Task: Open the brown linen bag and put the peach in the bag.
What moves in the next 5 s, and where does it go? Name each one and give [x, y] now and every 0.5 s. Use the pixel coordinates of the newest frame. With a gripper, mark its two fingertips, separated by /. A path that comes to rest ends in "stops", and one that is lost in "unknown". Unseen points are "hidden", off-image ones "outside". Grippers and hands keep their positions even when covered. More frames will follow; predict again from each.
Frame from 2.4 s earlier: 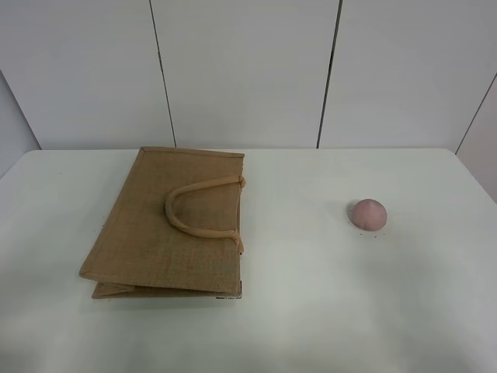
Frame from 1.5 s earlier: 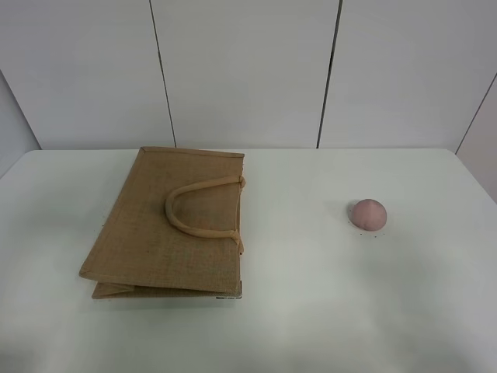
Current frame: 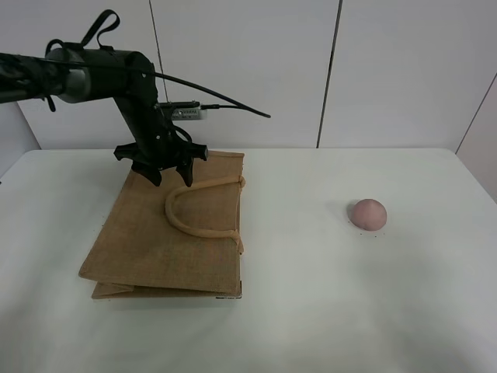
brown linen bag: [172, 223] [172, 223] [172, 223] [172, 225] [171, 221] [174, 212] [184, 205] [189, 201] stops
pink peach: [369, 214] [369, 214] [369, 214] [369, 214] [369, 214] [369, 214] [369, 214] [369, 214] [369, 214] [369, 214] [354, 200]
left gripper: [158, 186]/[189, 186] [155, 198]/[186, 200] [160, 210]/[189, 211] [164, 218]/[184, 219] [163, 156]/[174, 157] [155, 88]/[162, 89] [145, 65]/[152, 66] [140, 52]/[147, 54] stops
right gripper: outside outside outside outside outside outside outside [411, 208]/[477, 204] [355, 205]/[402, 204] [350, 217]/[387, 217] [348, 200]/[356, 199]

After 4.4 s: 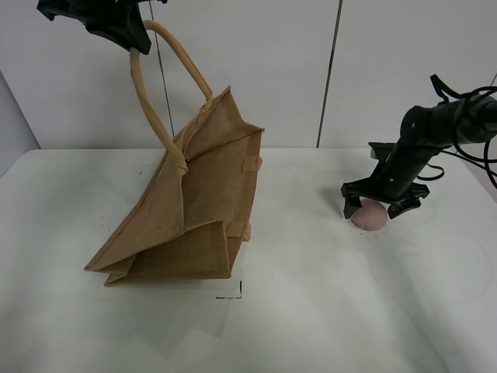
pink peach: [369, 214] [368, 211] [300, 155] [250, 137] [221, 167] [197, 194] [194, 203] stops
right gripper: [346, 218]/[391, 218] [362, 211]/[370, 209] [293, 154]/[299, 156] [241, 136]/[246, 140] [209, 167]/[214, 172] [184, 193]/[190, 198] [199, 188]/[221, 183] [259, 172]/[300, 157] [349, 168]/[393, 163] [395, 190]/[447, 188] [441, 285]/[482, 284]

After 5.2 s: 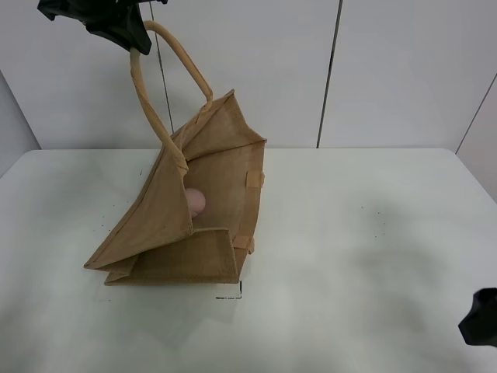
brown linen bag: [192, 204] [192, 204] [192, 204] [193, 205] [195, 208] [195, 212] [194, 217] [194, 222] stops
left gripper: [140, 52]/[147, 54] [140, 52]/[147, 54] [140, 52]/[147, 54] [142, 58]/[150, 60] [147, 68]/[155, 70] [141, 95]/[156, 96] [133, 125]/[157, 126] [125, 155]/[158, 156] [83, 164]/[122, 163] [26, 198]/[70, 195] outside

